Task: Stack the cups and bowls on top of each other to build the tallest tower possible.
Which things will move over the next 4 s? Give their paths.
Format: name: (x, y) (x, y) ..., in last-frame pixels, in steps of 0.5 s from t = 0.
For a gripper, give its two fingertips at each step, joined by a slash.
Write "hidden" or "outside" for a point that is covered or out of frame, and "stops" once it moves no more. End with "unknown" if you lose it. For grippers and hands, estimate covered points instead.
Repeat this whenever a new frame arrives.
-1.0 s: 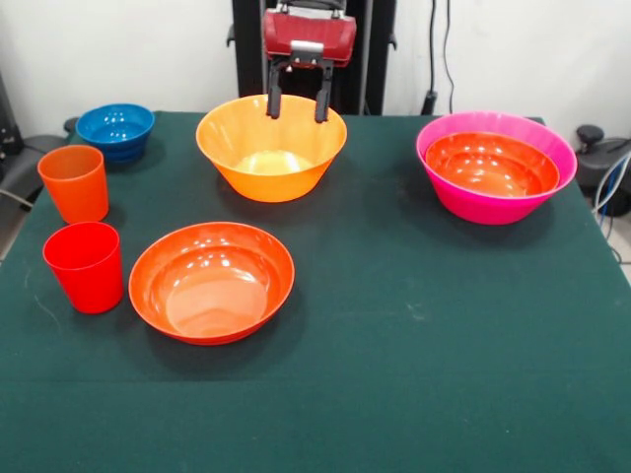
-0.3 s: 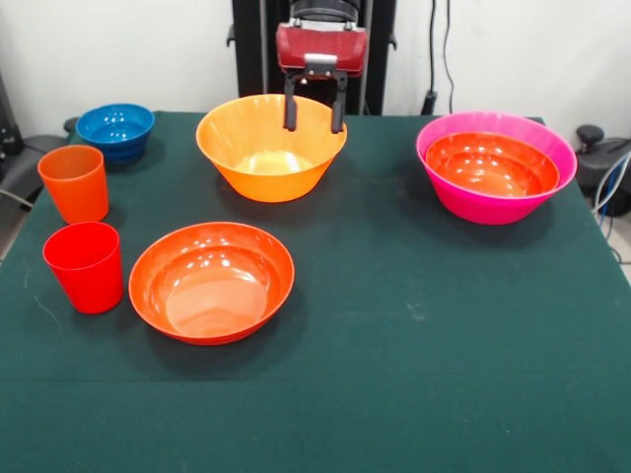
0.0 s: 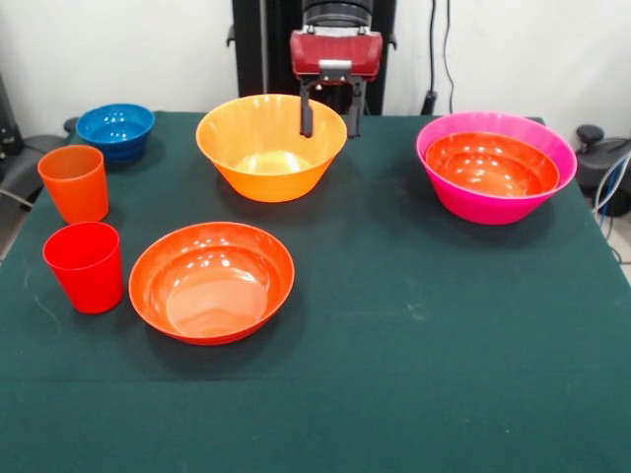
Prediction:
yellow-orange bowl: (271, 148) (271, 148) (271, 148) (271, 148) (274, 141) (264, 137) (262, 136) (257, 135) (245, 141)
gripper: (351, 137)/(317, 136) (361, 140)/(326, 140) (347, 162)/(314, 160) (320, 172)/(289, 170) (305, 182)/(276, 179) (330, 193)/(300, 192) (336, 202)/(309, 200) (340, 190)/(314, 187) (341, 170)/(316, 166)

